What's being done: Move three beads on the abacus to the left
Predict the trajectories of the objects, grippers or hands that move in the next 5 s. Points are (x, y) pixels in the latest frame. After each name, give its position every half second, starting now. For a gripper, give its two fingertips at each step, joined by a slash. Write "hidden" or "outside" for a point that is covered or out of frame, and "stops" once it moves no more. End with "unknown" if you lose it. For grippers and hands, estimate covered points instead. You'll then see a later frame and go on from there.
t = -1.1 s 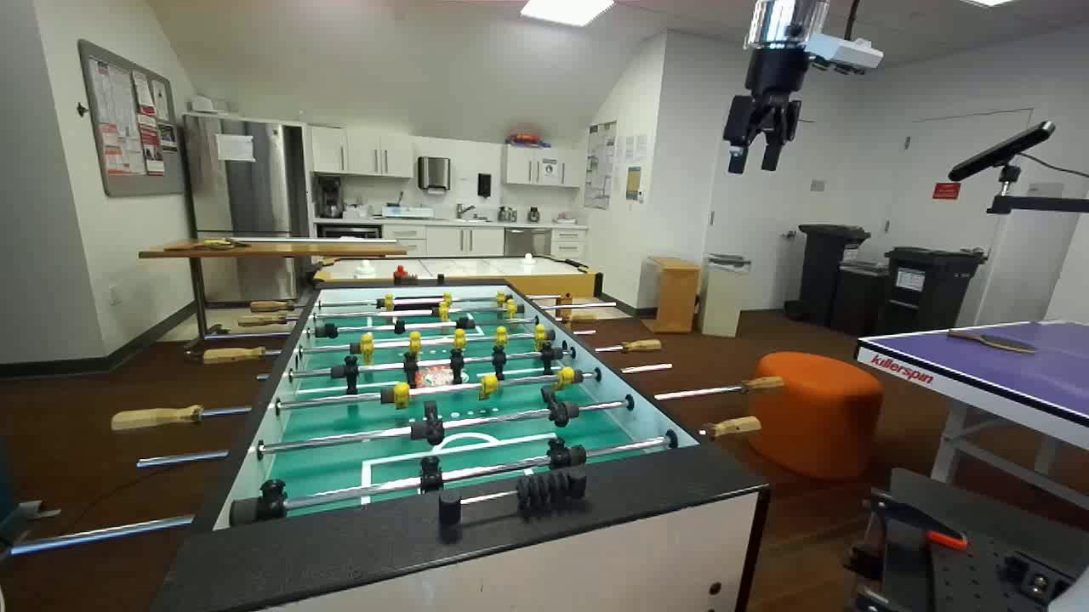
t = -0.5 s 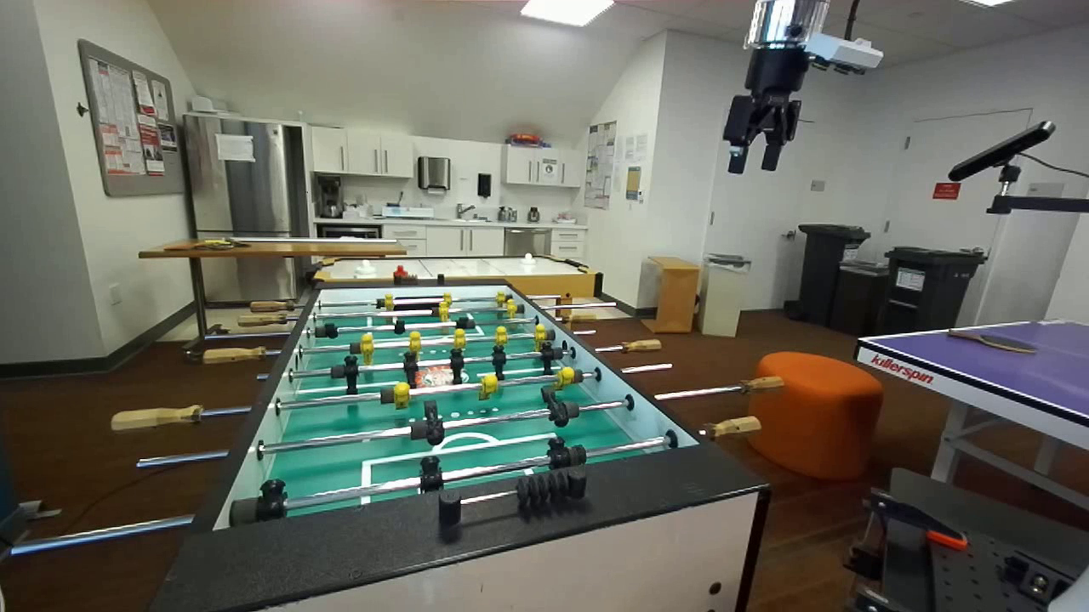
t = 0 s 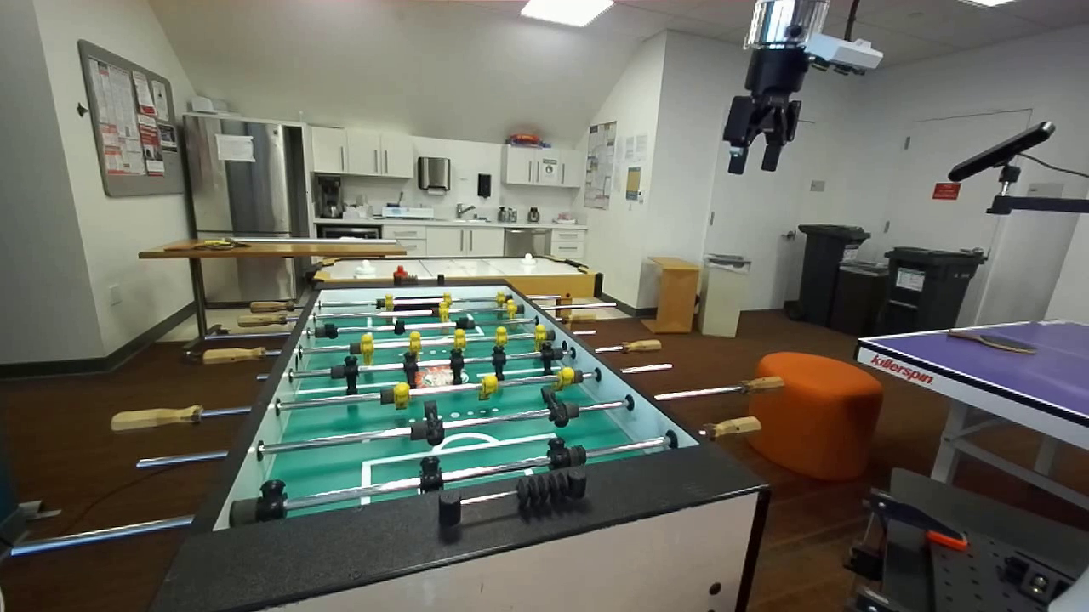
gripper: (764, 170)/(735, 173) (764, 170)/(735, 173) (755, 176)/(724, 180) (728, 244)/(685, 253) (704, 313)/(655, 317) (692, 318)/(642, 320) (666, 373)/(607, 375) (627, 437)/(589, 441) (581, 469)/(580, 469) (568, 476)/(567, 476) (557, 480)/(557, 480)

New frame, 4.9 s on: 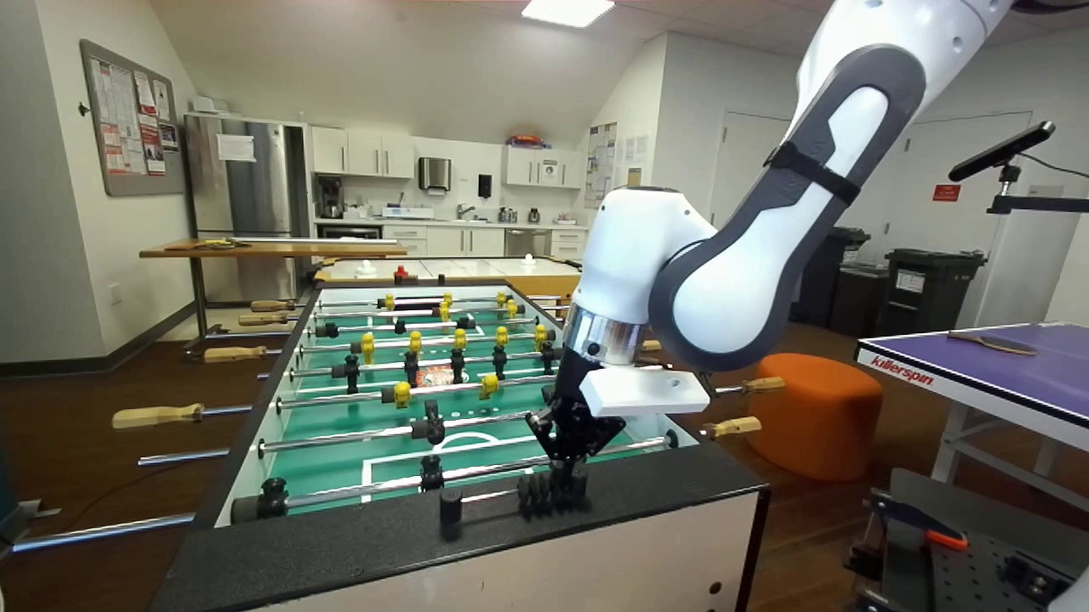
three black abacus beads: (534, 491) (525, 493) (516, 494) (507, 496) (504, 496) (504, 496) (504, 496) (504, 496) (503, 496) (497, 497) (483, 499)
gripper: (558, 479)/(558, 479) (549, 484)/(548, 485) (536, 491)/(536, 491) (516, 479)/(515, 479) (494, 468)/(493, 468) (518, 454)/(517, 454) (548, 466)/(548, 467) (548, 480)/(548, 480) (528, 487)/(528, 487) (521, 492)/(520, 492) (502, 498)/(501, 498)

